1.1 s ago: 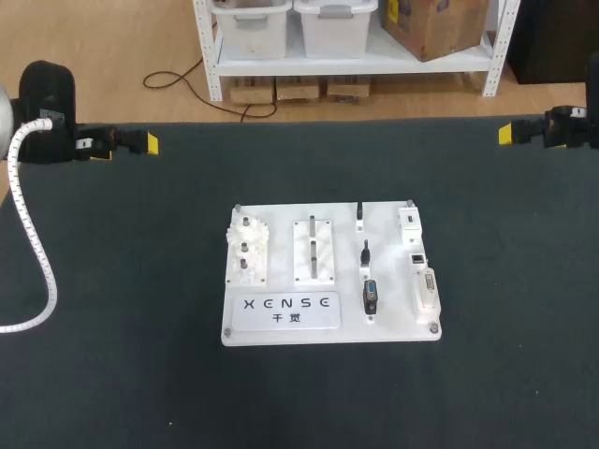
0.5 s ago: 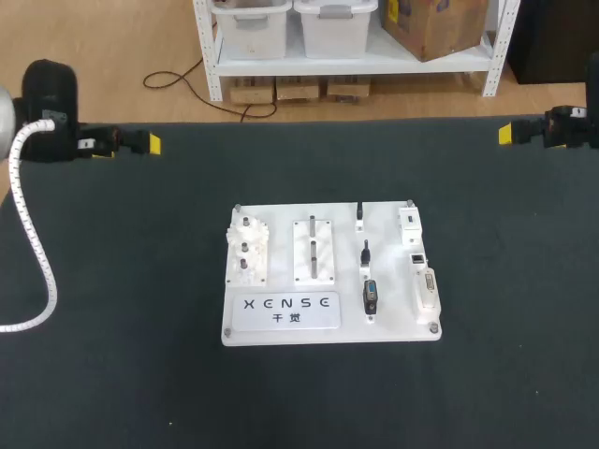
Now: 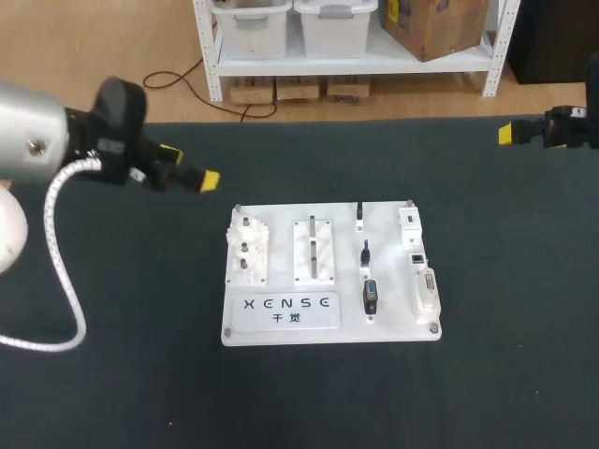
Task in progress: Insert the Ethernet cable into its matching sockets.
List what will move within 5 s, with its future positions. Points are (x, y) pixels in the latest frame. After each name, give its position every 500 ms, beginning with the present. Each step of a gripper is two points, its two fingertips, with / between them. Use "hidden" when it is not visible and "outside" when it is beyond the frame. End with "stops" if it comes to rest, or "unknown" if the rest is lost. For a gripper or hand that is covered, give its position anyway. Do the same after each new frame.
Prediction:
black Ethernet plug: (365, 255) (365, 255) (365, 255) (365, 255) (365, 255) (365, 255) (365, 255) (365, 255) (365, 255) (369, 247) (373, 239)
robot's left gripper: (179, 159)/(213, 181) (219, 181)/(233, 223) (234, 196)/(243, 239) (240, 203)/(248, 250) stops
robot's right gripper: (503, 139)/(544, 142) (503, 139)/(544, 142) (503, 139)/(544, 142) (503, 139)/(544, 142) (502, 140)/(543, 142) (432, 155)/(478, 155) (370, 198)/(423, 191) (344, 234)/(399, 227) (344, 252)/(401, 246) (359, 254)/(384, 250) (364, 253)/(371, 251)

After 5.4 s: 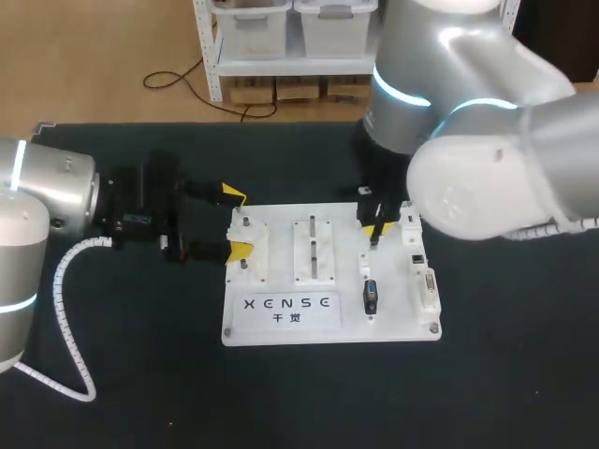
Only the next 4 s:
black Ethernet plug: (376, 233) (410, 231) (420, 239) (421, 241) (421, 241) (421, 244) (421, 246) stops
robot's right gripper: (373, 232)/(381, 231) (408, 229)/(415, 227) (417, 239)/(424, 238) (418, 240)/(426, 239) (416, 241)/(424, 239) (417, 242)/(424, 241) (416, 247)/(424, 245) stops

